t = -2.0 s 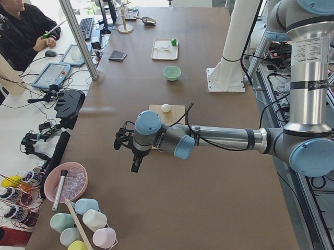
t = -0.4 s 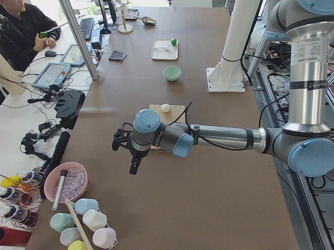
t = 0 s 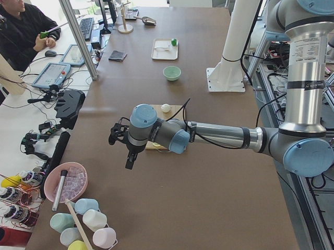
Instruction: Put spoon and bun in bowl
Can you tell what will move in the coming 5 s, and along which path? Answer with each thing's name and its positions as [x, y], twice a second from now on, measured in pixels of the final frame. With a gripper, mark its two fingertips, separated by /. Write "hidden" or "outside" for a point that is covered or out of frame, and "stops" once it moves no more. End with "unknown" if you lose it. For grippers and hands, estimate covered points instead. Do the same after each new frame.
robot's left gripper: [130, 166]/[136, 149] [119, 147]/[128, 132] [121, 134]/[128, 120] [124, 126]/[129, 113] [126, 122]/[131, 110] [128, 120]/[132, 108] [128, 119]/[132, 107] [128, 119]/[132, 107] [128, 119]/[132, 107] [128, 119]/[132, 107] [136, 116]/[141, 105]
robot's right gripper: [169, 5]/[170, 1] [160, 6]/[159, 2] [159, 15]/[158, 11] [157, 27]/[158, 23] [159, 40]/[160, 35] [160, 47]/[161, 41] [162, 49]/[162, 44] [162, 49]/[163, 47] [162, 49]/[162, 47] [160, 47]/[160, 46] [158, 45]/[158, 44]

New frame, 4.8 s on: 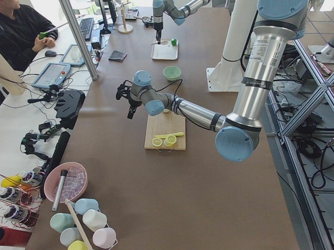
white bun: [165, 108] [165, 108] [165, 108] [165, 108] [165, 106] [165, 103] [162, 98] [159, 94] [157, 91] [158, 86] [161, 73]
white spoon: [160, 42] [160, 44] [160, 46] [163, 51] [164, 53] [165, 54] hidden hidden hidden hidden hidden
robot's left gripper: [130, 118]/[135, 106] [146, 116]/[151, 105] [160, 112]/[165, 102] [164, 112]/[168, 102] [164, 109]/[166, 102] [163, 104]/[164, 103] [160, 95]/[161, 94] [157, 92]/[158, 92] [157, 92]/[157, 91] [155, 86]/[155, 86] [160, 72]/[160, 72]
robot's right gripper: [159, 45]/[159, 45] [158, 45]/[158, 44] [159, 49]/[159, 48] [161, 53]/[161, 53] [162, 55]/[162, 55] [163, 56]/[163, 55] [165, 59]/[165, 58] [167, 66]/[167, 66] [167, 68]/[168, 67] [161, 61]/[163, 57] [157, 46]/[158, 40]

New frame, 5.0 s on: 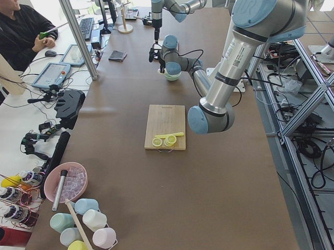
white bun: [161, 71] [166, 73] [170, 74] [174, 75] hidden hidden [174, 75] stops
robot's left gripper: [161, 71]/[161, 71] [167, 68]/[167, 67] [171, 69]/[171, 69] [167, 73]/[169, 65] [146, 82]/[151, 72] [127, 101]/[132, 91] [118, 128]/[124, 116] [128, 161]/[134, 145] [138, 175]/[141, 156] stops
robot's right gripper: [157, 45]/[158, 40] [156, 41]/[156, 35] [156, 40]/[156, 35] [155, 39]/[156, 34] [153, 30]/[152, 25] [150, 22]/[150, 17] [151, 15]/[149, 10] [158, 10]/[157, 5] [161, 9]/[160, 5] stops

